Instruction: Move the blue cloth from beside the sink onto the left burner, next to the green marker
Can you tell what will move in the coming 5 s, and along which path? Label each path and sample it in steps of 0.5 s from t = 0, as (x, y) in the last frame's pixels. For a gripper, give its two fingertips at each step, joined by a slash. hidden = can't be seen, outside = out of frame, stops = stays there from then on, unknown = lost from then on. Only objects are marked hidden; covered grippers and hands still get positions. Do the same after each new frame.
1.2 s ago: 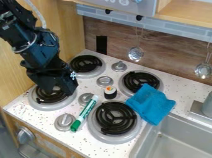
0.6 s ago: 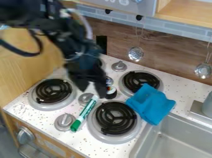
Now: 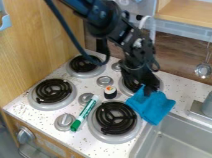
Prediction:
blue cloth: (151, 104) (151, 104) (151, 105) (151, 105) (152, 105) (149, 99) (134, 103) (107, 98) (88, 89) (74, 83) (67, 86)
black robot gripper: (129, 87)/(147, 96) (135, 90)/(156, 99) (135, 96)/(155, 105) (137, 101)/(153, 110) (143, 105)/(150, 110) (141, 99)/(148, 103) (127, 102)/(134, 105) (99, 99)/(107, 102) (80, 91)/(88, 93) (68, 85)/(75, 87) (61, 87)/(68, 89)

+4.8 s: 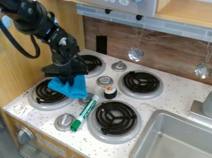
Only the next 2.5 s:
blue cloth: (70, 82) (62, 91) (58, 98) stops
black robot gripper: (64, 84)/(71, 86) (57, 92)/(64, 94) (53, 99)/(60, 101) (53, 99)/(63, 100) (60, 79)/(79, 78) (70, 68)/(94, 65)

